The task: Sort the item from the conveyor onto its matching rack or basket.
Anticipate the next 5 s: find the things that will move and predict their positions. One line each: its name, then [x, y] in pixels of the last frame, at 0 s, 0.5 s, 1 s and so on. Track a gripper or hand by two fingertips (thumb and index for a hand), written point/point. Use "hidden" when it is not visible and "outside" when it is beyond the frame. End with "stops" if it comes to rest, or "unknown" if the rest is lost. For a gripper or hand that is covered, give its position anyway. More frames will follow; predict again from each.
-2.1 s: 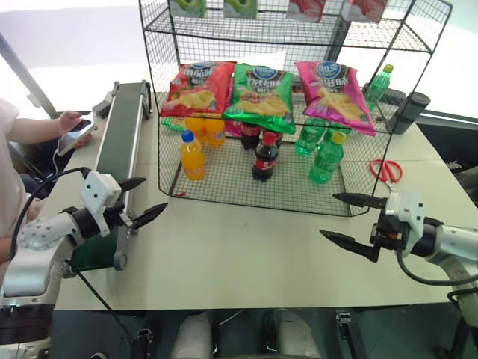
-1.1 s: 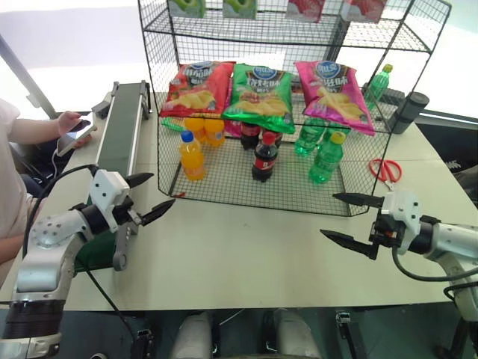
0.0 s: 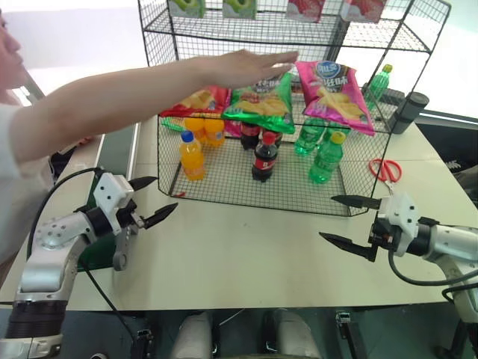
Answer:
pink chip bag: [335, 96] [341, 107] [66, 75] [63, 71] hidden [122, 102] [119, 111] [118, 123] [114, 137] [108, 153] [102, 171]
left gripper: [158, 178]/[178, 203] [158, 182]/[178, 206] [159, 184]/[179, 209] [159, 187]/[179, 212] [157, 187]/[177, 212] [150, 187]/[171, 211] [139, 191]/[161, 215] [105, 192]/[134, 215] [66, 194]/[95, 222] [63, 189]/[87, 217] [76, 185]/[94, 212]
right gripper: [331, 197]/[319, 233] [331, 200]/[319, 235] [329, 198]/[317, 233] [324, 198]/[312, 234] [319, 197]/[309, 233] [311, 193]/[301, 228] [300, 186]/[290, 221] [251, 187]/[249, 223] [248, 193]/[246, 227] stops
hand on the left: outside outside outside [83, 120]/[98, 126] [82, 118]/[96, 126] [79, 114]/[92, 127] [78, 114]/[90, 129] [80, 114]/[94, 126] [80, 113]/[95, 126] [76, 115]/[92, 127] [73, 116]/[89, 128]
hand on the right: [291, 67]/[298, 53] [312, 77]/[323, 67] outside [83, 69]/[89, 59] [143, 106]/[147, 100] [114, 122]/[119, 120] [25, 153]/[33, 161] [35, 203]/[41, 209] [29, 197]/[37, 202] outside outside

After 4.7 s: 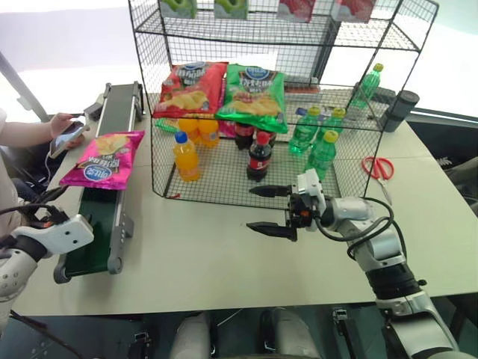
pink chip bag: [104, 160] [101, 179] [99, 185] [96, 174] [148, 195] [209, 201] [230, 194] [261, 194] [327, 150] [355, 105] [348, 94]
left gripper: [69, 186]/[91, 215] [81, 184]/[96, 210] [93, 191]/[101, 200] [91, 181]/[95, 182] [137, 188]/[140, 190] [190, 185]/[193, 187] [209, 175]/[212, 177] [208, 174]/[211, 188] [214, 163]/[225, 186] [232, 154]/[251, 179] [237, 149]/[258, 174]
right gripper: [249, 191]/[246, 225] [252, 193]/[249, 226] [255, 192]/[250, 226] [257, 191]/[251, 225] [267, 203]/[268, 233] [271, 219]/[276, 239] [265, 227]/[264, 238] [277, 225]/[274, 229] [330, 177]/[327, 181] [360, 125]/[357, 128] [355, 105]/[352, 108]

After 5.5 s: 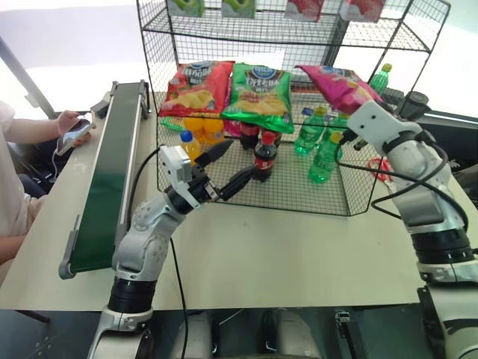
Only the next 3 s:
pink chip bag: [344, 91] [337, 90] [332, 87] [331, 86] [330, 89] [330, 90] [331, 93]
left gripper: [233, 140]/[257, 166] [236, 144]/[261, 170] [240, 148]/[265, 175] [239, 150]/[264, 177] [240, 152]/[264, 179] [240, 153]/[265, 180] [223, 153]/[247, 181]
right gripper: [346, 99]/[343, 102] [342, 95]/[339, 98] [340, 91]/[337, 94] [334, 91]/[331, 94] [333, 86]/[317, 99] [341, 81]/[311, 105] [332, 114]/[304, 142]

